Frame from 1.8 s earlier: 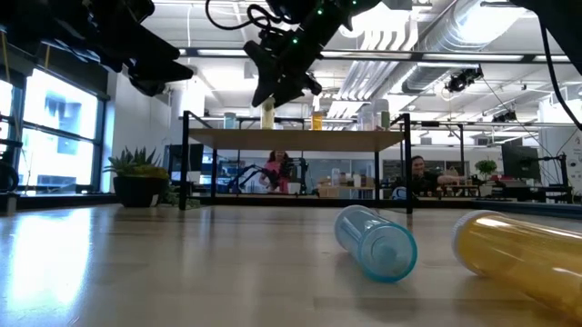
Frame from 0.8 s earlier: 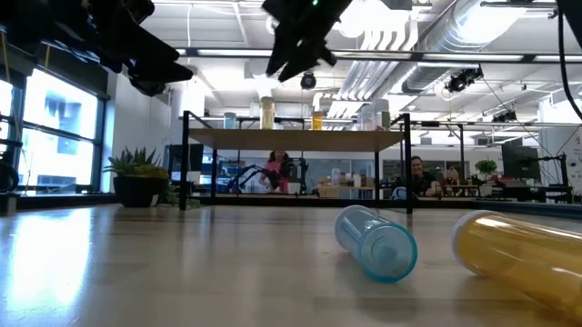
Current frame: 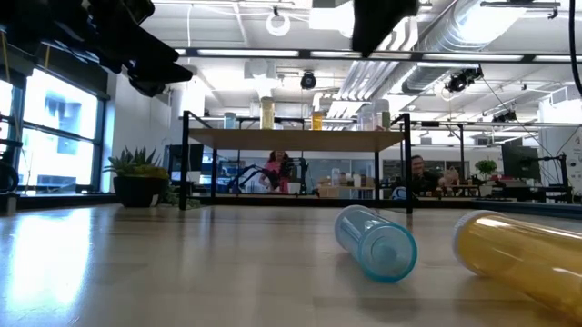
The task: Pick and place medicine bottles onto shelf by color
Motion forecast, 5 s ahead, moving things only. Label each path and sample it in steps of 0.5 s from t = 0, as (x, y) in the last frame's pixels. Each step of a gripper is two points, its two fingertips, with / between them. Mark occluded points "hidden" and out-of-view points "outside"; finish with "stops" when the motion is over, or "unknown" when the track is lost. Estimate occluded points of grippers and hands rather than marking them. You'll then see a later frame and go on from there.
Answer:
robot's right gripper: (354, 52)/(362, 58) (426, 68)/(433, 67) (525, 106)/(529, 99) outside outside outside outside outside outside outside outside

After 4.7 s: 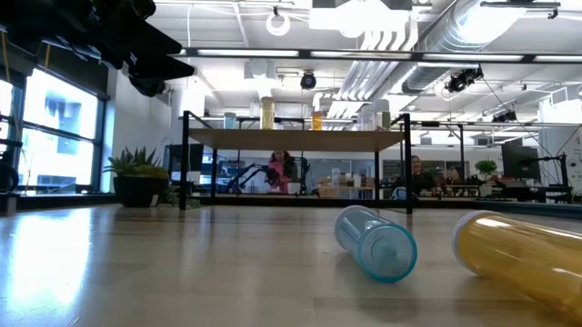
amber pill bottle with white cap: hidden hidden hidden (383, 109) (318, 73) (319, 67) (316, 59) (316, 80) (317, 103) (318, 115) (318, 116)
robot's right gripper: outside outside outside (378, 86)/(387, 94) (309, 53)/(316, 59) (321, 57)/(328, 61) (319, 42)/(326, 46) (319, 64)/(326, 68) (315, 95)/(322, 97) (318, 107)/(324, 108) (317, 107)/(323, 108)

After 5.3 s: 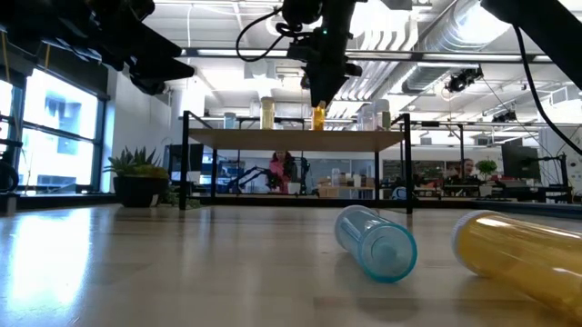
robot's left gripper: (193, 72)/(182, 54) (190, 80)/(178, 64) (190, 80)/(178, 64) (190, 80)/(178, 63) (190, 80)/(178, 63) (190, 80)/(178, 63) (190, 80)/(178, 63) (190, 80)/(178, 63) (180, 77)/(164, 53) (150, 16)/outside outside
robot's right gripper: (317, 107)/(323, 108) (317, 107)/(323, 108) (317, 107)/(323, 108) (315, 107)/(325, 108) (315, 107)/(326, 108) (315, 106)/(325, 108) (313, 105)/(324, 108) (311, 86)/(322, 89) (326, 74)/(334, 77) (323, 42)/(328, 46) (324, 14)/(330, 19)

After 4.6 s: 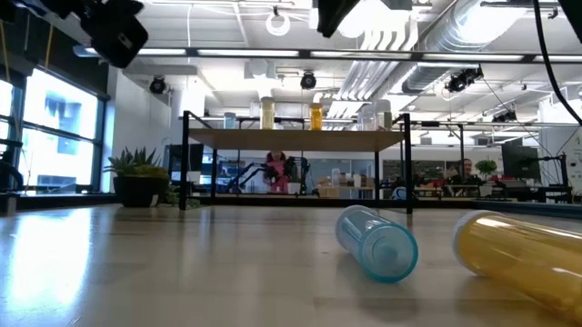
robot's left gripper: (139, 6)/outside outside outside outside outside outside outside outside outside outside outside
robot's right gripper: (324, 35)/(329, 39) (324, 15)/(330, 20) (350, 101)/(354, 94) (390, 111)/(395, 102) (400, 69)/(412, 65) (399, 66)/(411, 67) stops

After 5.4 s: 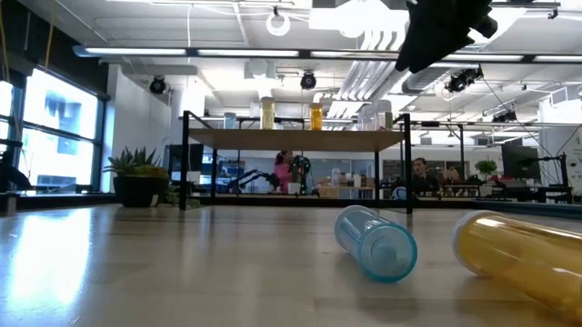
blue bottle with red pills: hidden hidden (152, 95) (169, 92) (197, 86) (226, 80) (221, 98) (223, 113) (227, 117) stops
robot's left gripper: outside outside (118, 103)/(96, 95) (195, 68)/(189, 61) (229, 56)/(230, 53) (223, 76)/(228, 73) (219, 93)/(224, 90) (219, 109)/(224, 107) (225, 110)/(229, 107) (221, 110)/(225, 108) (222, 113)/(227, 112)
robot's right gripper: (399, 70)/(411, 72) (398, 70)/(410, 72) (396, 70)/(407, 73) (399, 73)/(408, 75) (396, 76)/(404, 75) (394, 78)/(402, 76) (390, 85)/(399, 82) stops

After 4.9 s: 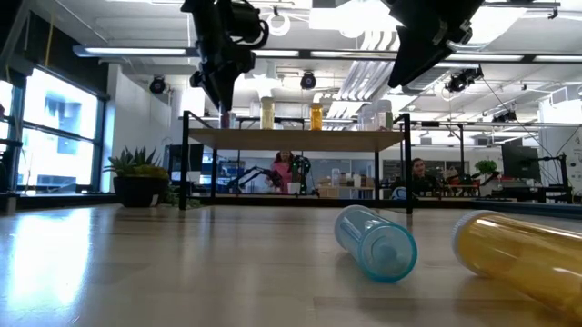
robot's left gripper: (222, 112)/(226, 110) (221, 116)/(226, 114) (221, 116)/(226, 114) (221, 116)/(226, 114) (219, 100)/(224, 97) (219, 66)/(223, 62) (230, 75)/(233, 68) (246, 88)/(247, 78) (250, 78)/(248, 69) (247, 85)/(243, 78) (245, 88)/(241, 81)
robot's right gripper: (391, 87)/(400, 85) (391, 87)/(400, 85) (391, 87)/(400, 85) (391, 87)/(400, 85) (391, 87)/(400, 85) (396, 92)/(405, 93) (403, 93)/(412, 98) (405, 82)/(421, 95) (379, 79)/(396, 85) (384, 75)/(400, 77) (400, 98)/(415, 98)

